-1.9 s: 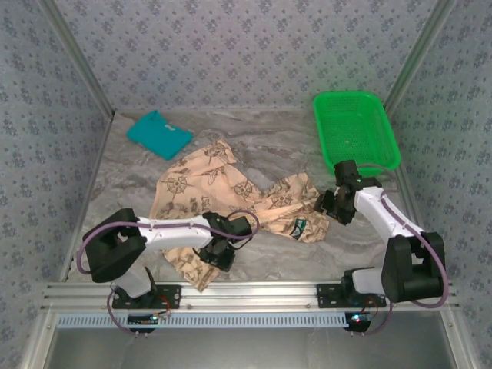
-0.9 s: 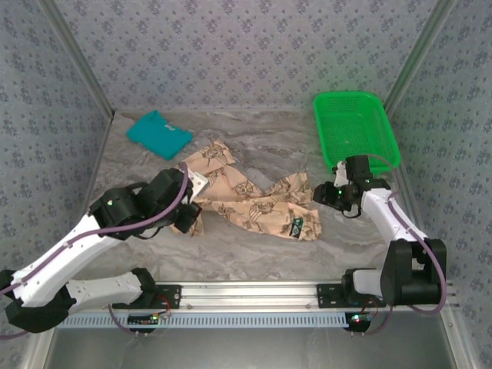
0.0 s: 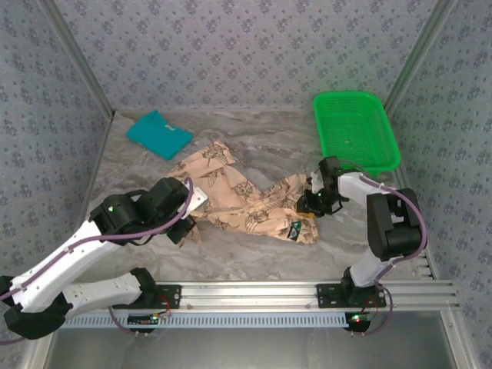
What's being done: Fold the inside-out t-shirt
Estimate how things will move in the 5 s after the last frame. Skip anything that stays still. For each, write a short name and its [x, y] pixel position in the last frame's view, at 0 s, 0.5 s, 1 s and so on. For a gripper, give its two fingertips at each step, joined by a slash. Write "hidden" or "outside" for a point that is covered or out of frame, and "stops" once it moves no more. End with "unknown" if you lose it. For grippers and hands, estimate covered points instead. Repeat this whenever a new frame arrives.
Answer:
peach printed t-shirt: [233, 198] [233, 198] [233, 198] [246, 182] [250, 161] [251, 138] [251, 116] [243, 147] [235, 178] [233, 188] [233, 189]
robot's left gripper: [189, 218]/[189, 218] [188, 217]/[189, 218] [187, 216]/[187, 216] [171, 177]/[172, 177] [160, 125]/[160, 126] [168, 99]/[168, 99] [160, 52]/[160, 53] [171, 102]/[172, 102] [201, 225]/[202, 247] [175, 187]/[198, 196] [180, 221]/[204, 217]
robot's right gripper: [298, 212]/[304, 214] [298, 204]/[309, 207] [300, 204]/[301, 204] [321, 156]/[321, 156] [382, 110]/[382, 110] [381, 80]/[382, 80] [348, 35]/[348, 35] [328, 93]/[328, 93] [317, 222]/[319, 222] [302, 196]/[312, 198] [309, 219]/[313, 220]

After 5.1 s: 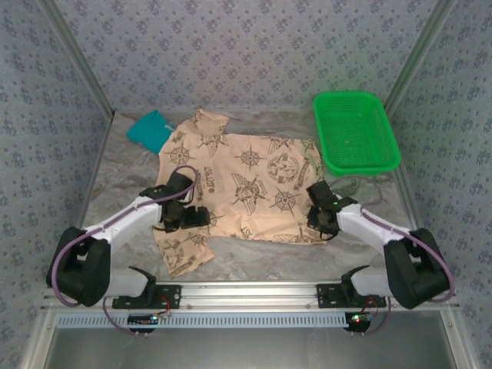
peach printed t-shirt: [233, 189] [233, 189] [235, 192] [241, 199] [243, 199] [242, 194] stops
robot's left gripper: [181, 227]/[204, 222] [164, 268]/[183, 252] [173, 274]/[177, 270] [174, 270]/[174, 269] [160, 256]/[160, 256] [167, 208]/[173, 202] [152, 218]/[172, 202] [158, 255]/[169, 247] [154, 255]/[155, 255] [155, 255]/[166, 244] [155, 251]/[155, 251]
robot's right gripper: [316, 223]/[320, 225] [316, 232]/[330, 242] [324, 245]/[328, 248] [333, 249]/[334, 249] [337, 232]/[337, 232] [330, 214]/[334, 219] [299, 205]/[312, 210] [203, 231]/[209, 220] [192, 224]/[193, 223] [193, 224]/[197, 215] [190, 224]/[190, 223]

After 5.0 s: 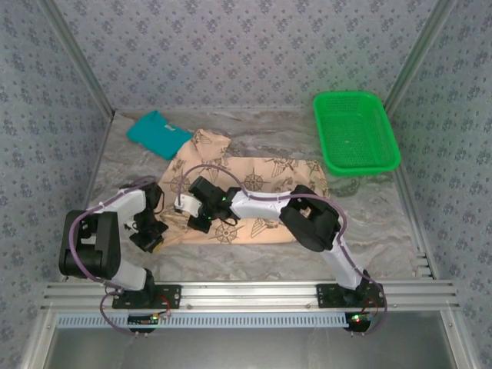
peach printed t-shirt: [239, 197] [235, 199] [234, 200] [232, 200] [231, 201] [231, 201] [231, 202] [230, 210] [230, 216] stops
robot's left gripper: [154, 251]/[155, 251] [148, 252]/[148, 252] [148, 254]/[148, 254] [145, 255]/[146, 255] [144, 256]/[144, 256] [139, 255]/[140, 255] [144, 246]/[144, 245] [159, 245]/[161, 243] [149, 254]/[157, 248] [168, 153]/[189, 149] [194, 138]/[211, 140]
robot's right gripper: [190, 224]/[190, 223] [201, 198]/[202, 198] [179, 234]/[182, 222] [186, 229]/[186, 227] [195, 194]/[198, 191] [222, 208]/[231, 199] [267, 237]/[278, 233] [292, 236]/[304, 239] [311, 249]/[324, 254] [296, 190]/[311, 190] [296, 176]/[310, 176]

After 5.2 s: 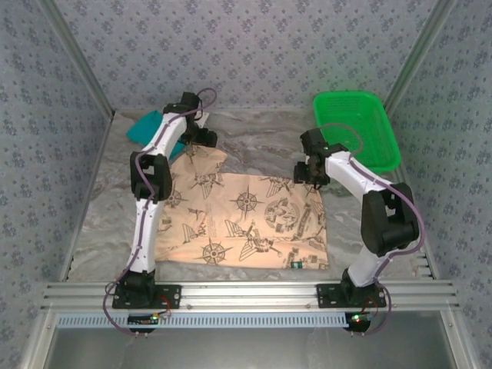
peach printed t-shirt: [230, 216] [230, 216] [230, 215] [231, 214] [233, 217] [234, 223] [234, 227] [234, 227] [233, 226] [226, 225] [225, 226]
robot's left gripper: [194, 144]/[211, 146] [198, 144]/[209, 146] [204, 147]/[205, 147] [198, 125]/[199, 125] [191, 158]/[191, 158] [189, 198]/[189, 198] [157, 201]/[175, 202] [159, 205]/[179, 196] [161, 205]/[168, 201] [156, 200]/[156, 199] [148, 202]/[158, 193]
robot's right gripper: [300, 179]/[314, 180] [309, 184]/[323, 188] [311, 181]/[312, 181] [314, 176]/[315, 176] [319, 183]/[319, 183] [322, 199]/[327, 201] [324, 209]/[333, 212] [317, 206]/[321, 207] [316, 199]/[317, 200] [318, 227]/[318, 228] [316, 213]/[322, 217]

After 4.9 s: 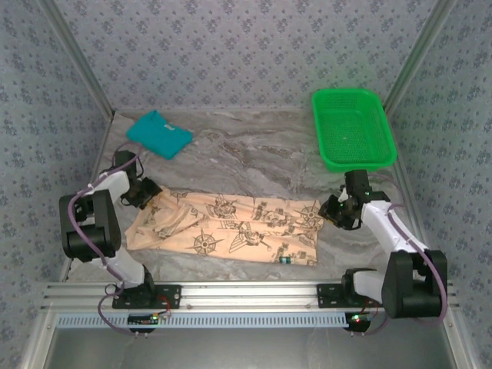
peach printed t-shirt: [225, 226] [225, 226] [224, 226] [224, 225] [217, 218] [216, 213] [214, 210] [228, 206] [232, 205] stops
robot's left gripper: [150, 202]/[158, 194] [158, 220]/[168, 211] [156, 229]/[168, 222] [170, 208]/[183, 204] [176, 239]/[189, 233] [185, 236]/[202, 230] [185, 238]/[202, 235] [241, 244]/[256, 241] [228, 207]/[244, 204] [198, 245]/[208, 241] [206, 252]/[206, 251]
robot's right gripper: [321, 215]/[326, 219] [299, 224]/[306, 227] [295, 218]/[304, 219] [292, 231]/[296, 232] [275, 171]/[279, 172] [271, 172]/[282, 174] [258, 172]/[266, 173] [239, 155]/[247, 155] [258, 170]/[267, 168] [235, 235]/[239, 224] [240, 223]/[241, 222]

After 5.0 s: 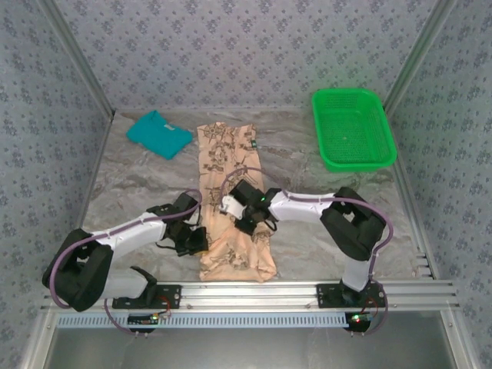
peach printed t-shirt: [234, 204] [232, 205] [230, 207] [230, 207] [234, 209] [244, 216] [240, 204] [240, 195] [240, 185] [243, 181] [243, 181]
robot's left gripper: [206, 252]/[206, 251] [202, 255]/[206, 254] [194, 263]/[208, 257] [196, 277]/[207, 273] [206, 277]/[206, 277] [224, 250]/[224, 249] [212, 204]/[212, 204] [216, 176]/[217, 176] [226, 152]/[228, 150] [214, 142]/[221, 136] [191, 162]/[200, 158]
robot's right gripper: [240, 223]/[241, 222] [255, 207]/[262, 201] [252, 231]/[257, 216] [272, 277]/[262, 260] [273, 276]/[272, 276] [275, 262]/[275, 262] [274, 215]/[274, 214] [267, 184]/[267, 183] [269, 156]/[269, 156] [279, 146]/[288, 143] [234, 185]/[241, 179]

